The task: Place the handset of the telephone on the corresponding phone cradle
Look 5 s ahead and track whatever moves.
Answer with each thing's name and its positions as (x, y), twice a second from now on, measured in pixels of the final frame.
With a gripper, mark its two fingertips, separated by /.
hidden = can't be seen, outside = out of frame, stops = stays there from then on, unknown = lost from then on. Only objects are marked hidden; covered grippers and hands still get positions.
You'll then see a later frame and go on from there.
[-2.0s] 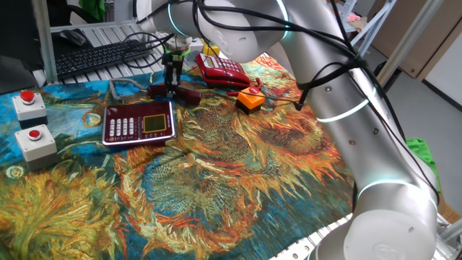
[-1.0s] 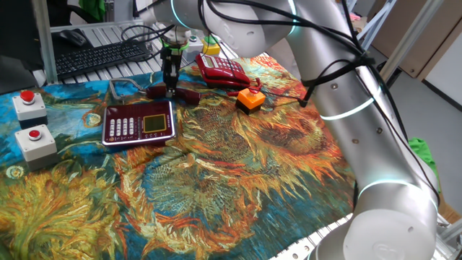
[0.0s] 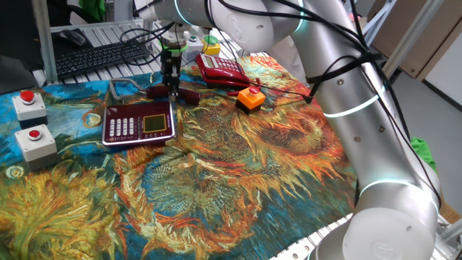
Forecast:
dark maroon telephone handset: (173, 93) (173, 93) (175, 99) (175, 102) (175, 103) (175, 103) (174, 102) (172, 101) (170, 96) (164, 89) (157, 82)
gripper: (165, 84)/(171, 101) (167, 87)/(174, 104) (169, 92)/(178, 109) (169, 91)/(177, 108) (170, 95)/(175, 110) (171, 95)/(176, 110) (172, 98)/(176, 109) (172, 100)/(175, 108) (172, 94)/(175, 103) (166, 83)/(169, 91) (158, 78)/(159, 86)

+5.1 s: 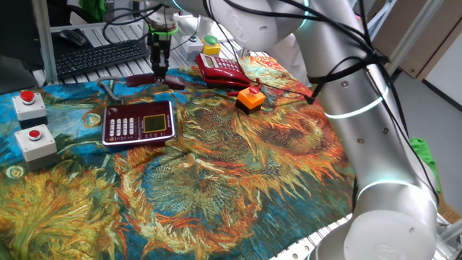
dark maroon telephone handset: (155, 81) (149, 82) (143, 84) (141, 89) (138, 94) (138, 98) (137, 101) (137, 102) stops
gripper: (156, 78)/(157, 86) (149, 78)/(151, 87) (145, 80)/(146, 89) (142, 86)/(143, 95) (141, 91)/(141, 100) (141, 96)/(141, 105) (140, 97)/(140, 106) (139, 98)/(139, 107) (139, 98)/(139, 108) (139, 96)/(139, 109) (138, 94)/(142, 106)

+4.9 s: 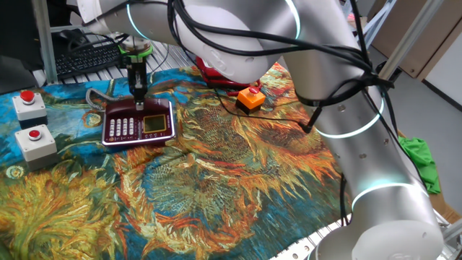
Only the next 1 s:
gripper: (138, 95)/(141, 107) (137, 91)/(146, 101) (140, 91)/(150, 96)

